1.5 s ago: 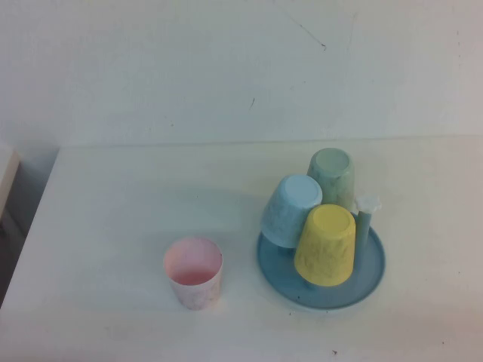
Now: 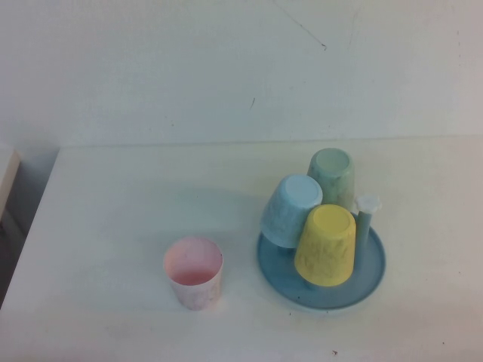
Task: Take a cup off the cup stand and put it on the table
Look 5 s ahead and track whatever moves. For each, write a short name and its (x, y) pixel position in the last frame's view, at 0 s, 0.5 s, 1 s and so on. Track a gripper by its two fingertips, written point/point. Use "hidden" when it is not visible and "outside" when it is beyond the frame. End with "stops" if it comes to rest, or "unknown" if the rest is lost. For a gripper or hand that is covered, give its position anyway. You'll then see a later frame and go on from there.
green cup: (331, 181) (331, 181) (331, 181) (331, 181) (331, 181) (331, 181) (331, 181) (331, 181) (329, 181) (324, 173) (331, 121)
robot's right gripper: outside outside outside outside (457, 148)/(457, 148) (374, 158)/(386, 140) (340, 158)/(362, 132) (324, 177)/(345, 153) (317, 191)/(337, 167) (313, 180)/(332, 156) (325, 122)/(350, 95)

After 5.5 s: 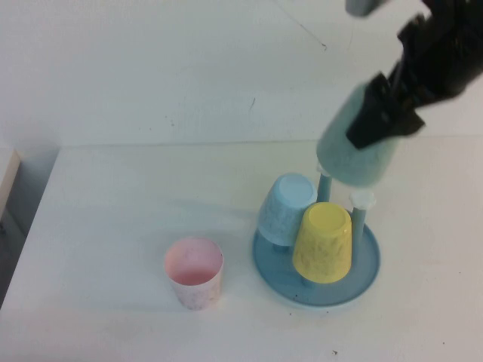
green cup: (358, 135) (395, 230) (385, 164) (387, 160) (388, 156) (389, 158) (386, 173) (384, 186) (387, 166) (390, 160) (392, 154)
robot's left gripper: outside outside outside outside outside (10, 337)/(10, 337) (99, 346)/(99, 346) (191, 273)/(200, 290) (282, 208)/(292, 229) (347, 167)/(357, 188) (396, 164)/(407, 178)
robot's right gripper: (357, 141)/(385, 115) (409, 228)/(422, 214) (400, 150)/(401, 170) (403, 133)/(398, 179) (407, 123)/(397, 177) (404, 132)/(397, 183) (400, 147)/(398, 194) (398, 159)/(398, 205) (401, 140)/(398, 188) (402, 138)/(398, 187) (405, 134)/(400, 175)

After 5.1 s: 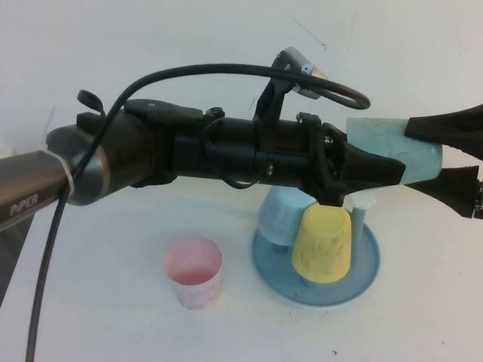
green cup: (392, 152) (393, 149) (393, 149) (395, 141) (376, 152) (283, 169) (187, 176) (109, 217) (125, 250) (131, 266) (133, 268)
robot's left gripper: (397, 164)/(404, 172) (405, 172)/(407, 174) (406, 172)/(407, 174) (406, 168)/(407, 170) (395, 163)/(395, 164) (274, 194)/(275, 196) (206, 203)/(208, 205) (125, 235)/(127, 236) (142, 273)/(143, 274) (140, 280)/(154, 296) (137, 236)/(158, 257)
robot's right gripper: (405, 133)/(401, 173) (407, 130)/(403, 166) (407, 130)/(403, 165) (408, 124)/(405, 152) (431, 119)/(429, 149) (450, 120)/(450, 148) (443, 140)/(447, 162) (440, 153)/(446, 172) (439, 159)/(445, 177) stops

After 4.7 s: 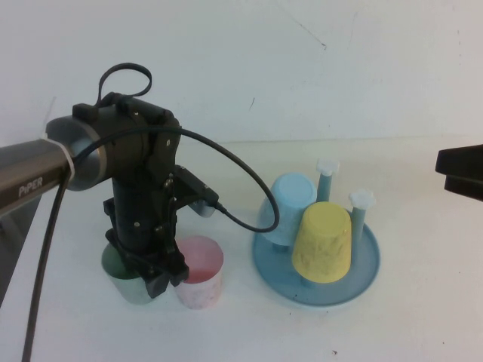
robot's left gripper: (140, 272)/(158, 293) (132, 215)/(145, 226) (147, 253)/(147, 254) (126, 287)/(126, 288) (114, 312)/(114, 312) outside outside stops
robot's right gripper: (438, 162)/(445, 179) (439, 163)/(445, 179) (461, 137)/(461, 137) outside outside outside outside outside outside outside outside

